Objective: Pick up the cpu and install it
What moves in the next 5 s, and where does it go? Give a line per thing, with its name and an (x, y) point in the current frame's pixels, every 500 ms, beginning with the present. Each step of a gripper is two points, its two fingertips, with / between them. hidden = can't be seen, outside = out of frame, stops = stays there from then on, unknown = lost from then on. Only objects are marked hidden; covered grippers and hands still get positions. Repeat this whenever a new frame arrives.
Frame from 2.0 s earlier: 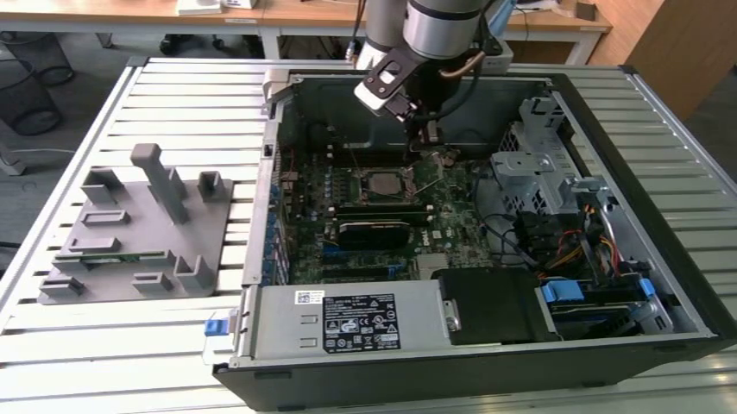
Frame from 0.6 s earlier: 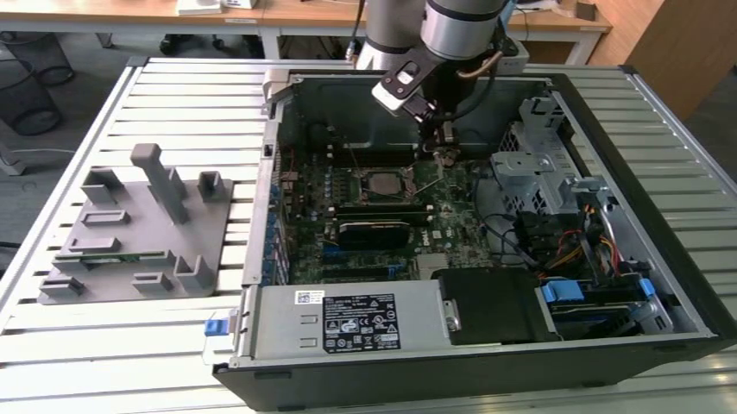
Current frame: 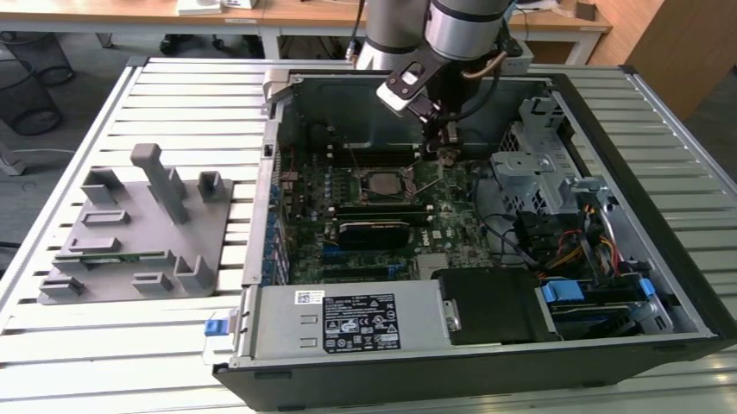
gripper: (426, 164)/(426, 164) (430, 165)/(430, 164) (433, 164)/(433, 164) (437, 165)/(437, 164) (440, 165)/(439, 164) (442, 165)/(442, 164) (443, 164)/(443, 163) (445, 164)/(445, 163) (448, 164)/(447, 163) stops

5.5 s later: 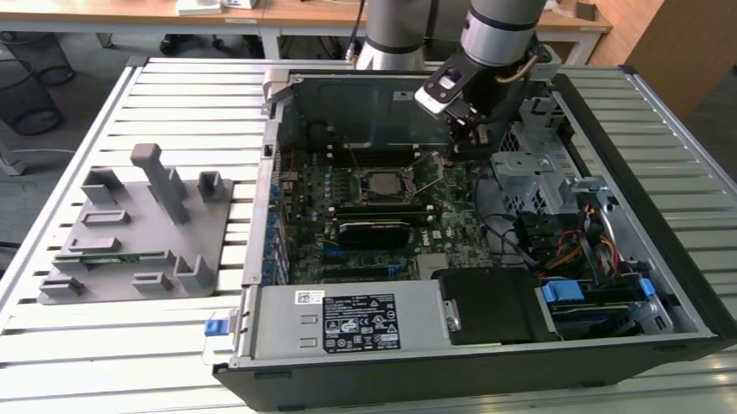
metal CPU socket retention plate: (424, 174) (424, 174) (423, 174) (423, 174) (421, 173) (420, 173) (418, 172) (417, 172) (412, 171) (404, 171) (385, 184)
gripper: (453, 164)/(453, 163) (452, 166)/(452, 165) (451, 167)/(451, 166) (448, 167)/(448, 166) (445, 167)/(444, 166) (441, 167)/(441, 166) (437, 166)/(437, 166) (434, 166)/(434, 166) (432, 166)/(432, 166) (415, 167)/(415, 166) (411, 167)/(411, 166)

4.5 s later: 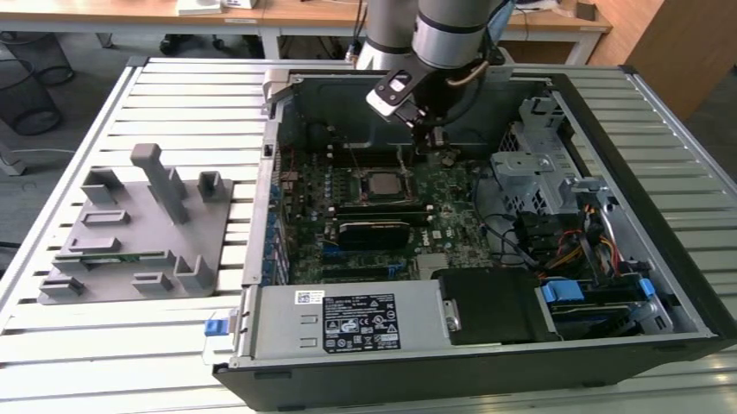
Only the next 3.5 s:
metal CPU socket retention plate: (404, 171) (385, 184) stops
gripper: (415, 167)/(415, 166) (411, 167)/(411, 166) (405, 167)/(405, 167) (389, 168)/(388, 168) (387, 169)/(387, 168) (381, 177)/(380, 176) (376, 180)/(375, 179) (374, 184)/(374, 183)

